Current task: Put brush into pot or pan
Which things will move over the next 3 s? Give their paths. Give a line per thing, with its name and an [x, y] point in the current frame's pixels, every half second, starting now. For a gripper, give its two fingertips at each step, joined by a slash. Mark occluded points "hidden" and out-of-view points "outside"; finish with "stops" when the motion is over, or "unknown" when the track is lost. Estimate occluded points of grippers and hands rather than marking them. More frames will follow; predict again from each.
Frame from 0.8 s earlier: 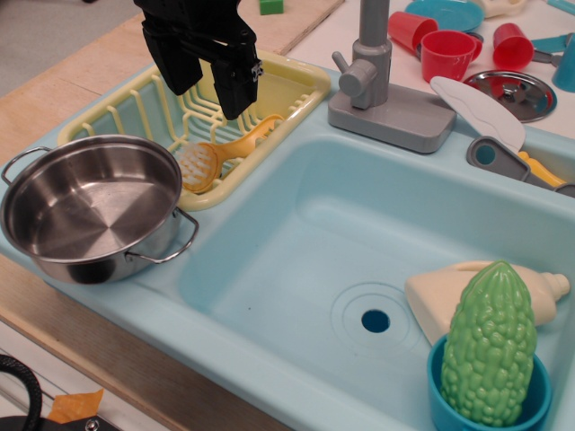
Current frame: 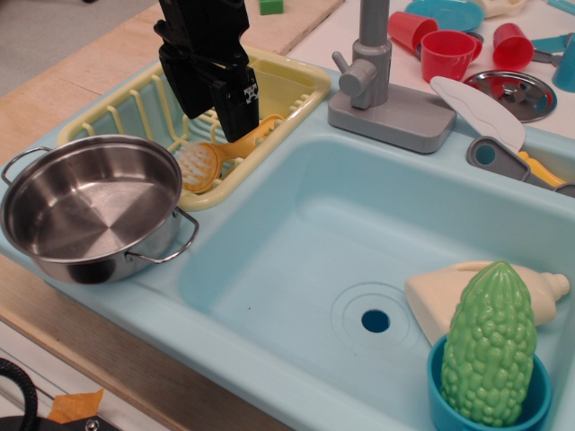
orange dish brush: [218, 156] [218, 156] [219, 155] [217, 150] [198, 117] [178, 85] [159, 52]
black robot gripper: [196, 114]/[239, 137] [197, 124]/[235, 148] [200, 145]/[235, 170] [204, 162]/[223, 172] [188, 136]/[209, 147] [173, 110]/[194, 121] [158, 84]/[180, 96]

